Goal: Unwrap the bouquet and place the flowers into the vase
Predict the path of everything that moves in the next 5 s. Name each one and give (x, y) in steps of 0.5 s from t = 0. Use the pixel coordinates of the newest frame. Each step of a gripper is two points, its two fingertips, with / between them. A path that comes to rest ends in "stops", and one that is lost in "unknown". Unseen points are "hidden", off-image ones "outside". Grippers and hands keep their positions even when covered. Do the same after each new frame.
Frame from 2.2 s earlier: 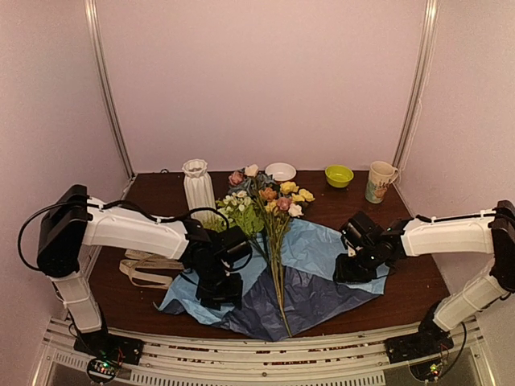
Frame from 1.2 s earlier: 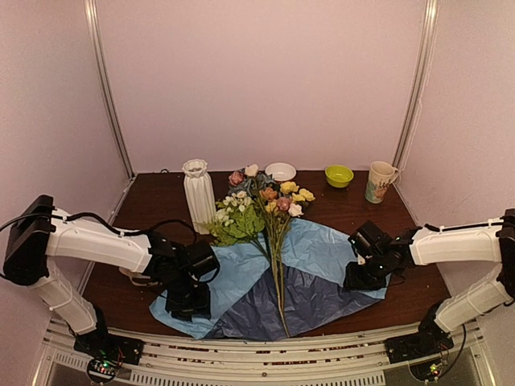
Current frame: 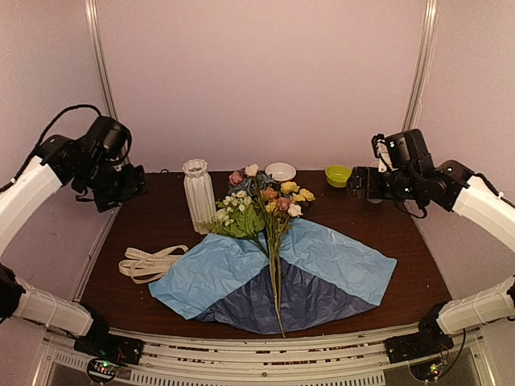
orange, pink and white rose stem: (278, 236) (278, 236) (278, 236) (278, 236) (278, 236) (278, 236) (278, 236) (279, 237) (285, 226) (293, 150) (297, 100)
left gripper: (133, 195)/(147, 190) (145, 188)/(158, 182) (189, 201)/(199, 193) (249, 210)/(263, 202) (259, 208)/(278, 205) (263, 212)/(283, 211) (270, 222)/(283, 221) (275, 222)/(281, 222) (280, 204)/(284, 202) (284, 130)/(288, 128) (292, 80)/(295, 77)
right gripper: (348, 187)/(356, 181) (353, 189)/(361, 184) (357, 201)/(365, 196) (365, 212)/(373, 206) (374, 214)/(382, 210) (380, 219)/(387, 215) (385, 223)/(392, 219) (389, 223)/(396, 219) (389, 223)/(396, 219) (381, 202)/(388, 198) (357, 162)/(363, 157)

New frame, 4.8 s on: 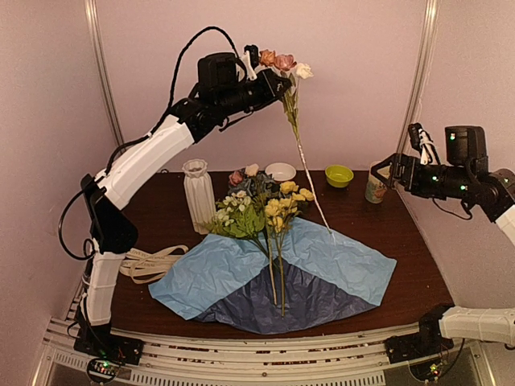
orange, pink and white rose stem: (295, 106) (303, 89) (307, 88) (325, 85) (329, 65) (326, 63) (327, 64) (288, 44) (224, 22) (206, 41) (206, 75)
left gripper: (288, 85)/(291, 83) (301, 68)/(304, 65) (307, 68)/(310, 66) (311, 76)/(311, 71) (324, 98)/(323, 93) (325, 103)/(325, 100) (326, 104)/(326, 102) (286, 80)/(288, 77) (222, 51)/(226, 49) (196, 72)/(200, 70) (195, 107)/(199, 106)
right gripper: (370, 171)/(377, 167) (329, 142)/(333, 137) (307, 152)/(310, 149) (311, 135)/(314, 132) (315, 121)/(317, 118) (315, 124)/(317, 121) (313, 129)/(316, 124) (311, 122)/(315, 117) (306, 122)/(312, 117) (305, 137)/(310, 132) (310, 145)/(315, 140)

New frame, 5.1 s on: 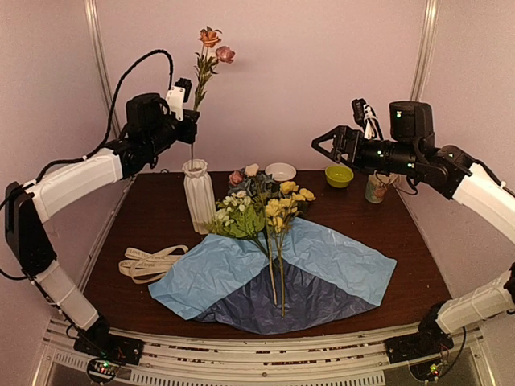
orange, pink and white rose stem: (204, 84) (206, 124) (209, 133) stops
yellow rose stem: (284, 220) (284, 220) (284, 220) (284, 220) (283, 221) (283, 221) (282, 221) (281, 222) (281, 221) (278, 218) (278, 174)
left gripper: (194, 116)/(199, 114) (196, 126)/(209, 123) (169, 88)/(183, 89) (207, 182)/(208, 177) (214, 210)/(211, 203) (209, 214)/(207, 209) (205, 219)/(202, 214) (203, 219)/(201, 213) (202, 218)/(200, 212) (205, 217)/(202, 212) (214, 204)/(211, 198)
right gripper: (311, 146)/(316, 141) (312, 149)/(317, 143) (308, 155)/(313, 149) (292, 217)/(305, 217) (284, 236)/(298, 237) (279, 240)/(291, 242) (275, 245)/(285, 246) (273, 239)/(282, 240) (271, 232)/(279, 234) (272, 230)/(277, 232) (272, 179)/(275, 180)

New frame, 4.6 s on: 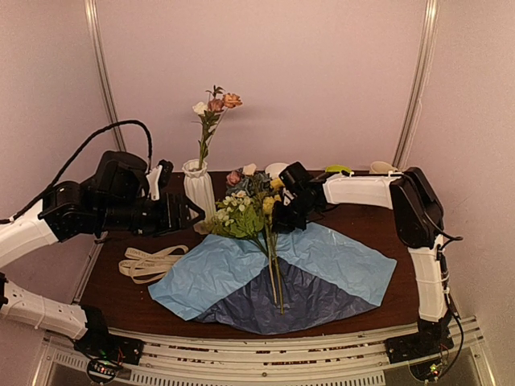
yellow rose stem: (278, 217) (279, 155) (286, 96) (297, 79) (309, 67) (307, 72) (307, 75) (280, 63) (224, 34) (167, 5) (183, 46)
left gripper: (205, 217)/(203, 211) (218, 197)/(214, 191) (238, 163)/(235, 159) (274, 126)/(271, 121) (300, 112)/(298, 107) (303, 98)/(302, 95) (299, 96)/(298, 94) (270, 80)/(270, 78) (214, 47)/(215, 45) (158, 14)/(161, 12) (171, 63)/(175, 61)
right gripper: (272, 230)/(277, 232) (272, 158)/(276, 159) (278, 99)/(280, 97) (293, 94)/(295, 92) (306, 91)/(308, 89) (305, 98)/(307, 96) (303, 106)/(306, 102) (307, 117)/(310, 112) (317, 132)/(321, 127) (328, 148)/(332, 142) (328, 147)/(332, 142)

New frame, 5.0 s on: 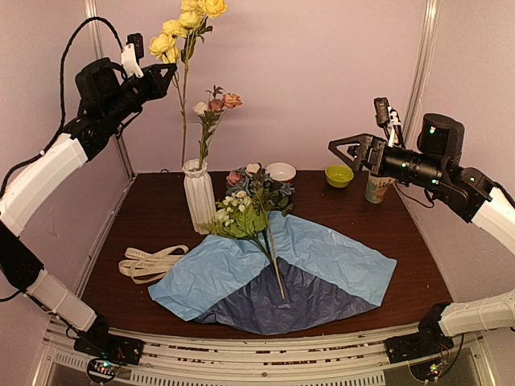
orange, pink and white rose stem: (209, 133) (209, 133) (209, 133) (214, 135) (218, 136) stops
yellow rose stem: (184, 50) (175, 29) (184, 57) (195, 85) (207, 113) (212, 127) stops
pink and cream rose stem: (258, 207) (258, 207) (258, 207) (258, 207) (258, 207) (258, 207) (258, 207) (258, 205) (258, 193) (279, 108) (300, 50)
left gripper: (173, 68)/(176, 66) (169, 39)/(172, 37) (175, 75)/(179, 73) (168, 87)/(175, 86) (161, 99)/(172, 99) (177, 141)/(182, 139) (198, 185)/(195, 180) (199, 193)/(197, 188) (204, 193)/(201, 188) (219, 145)/(216, 141) (240, 104)/(236, 100)
right gripper: (328, 147)/(332, 142) (327, 147)/(332, 142) (327, 150)/(331, 145) (315, 163)/(320, 157) (303, 175)/(310, 170) (283, 201)/(291, 200) (266, 224)/(275, 226) (265, 222)/(271, 224) (266, 205)/(271, 206) (281, 130)/(284, 129) (298, 83)/(301, 81)

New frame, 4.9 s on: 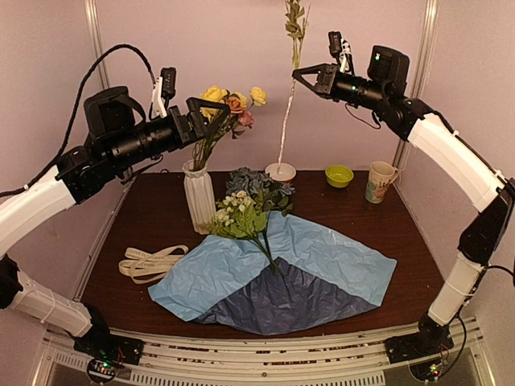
pink and cream rose stem: (295, 44) (315, 67) (318, 77) (298, 84) (296, 72) (269, 35) (220, 9) (160, 7) (149, 16) (163, 46) (172, 68)
left gripper: (230, 109)/(226, 105) (268, 90)/(265, 85) (297, 82)/(295, 77) (306, 76)/(305, 73) (307, 67)/(305, 65) (270, 27)/(270, 25) (217, 1)/(221, 0) (153, 0)/(158, 0) (145, 10)/(149, 8) (162, 39)/(166, 38) (174, 61)/(177, 59)
right gripper: (292, 75)/(295, 72) (315, 108)/(318, 105) (321, 123)/(323, 120) (308, 134)/(310, 131) (305, 131)/(308, 125) (317, 132)/(321, 126) (340, 149)/(344, 143) (334, 152)/(338, 146) (318, 154)/(323, 148) stops

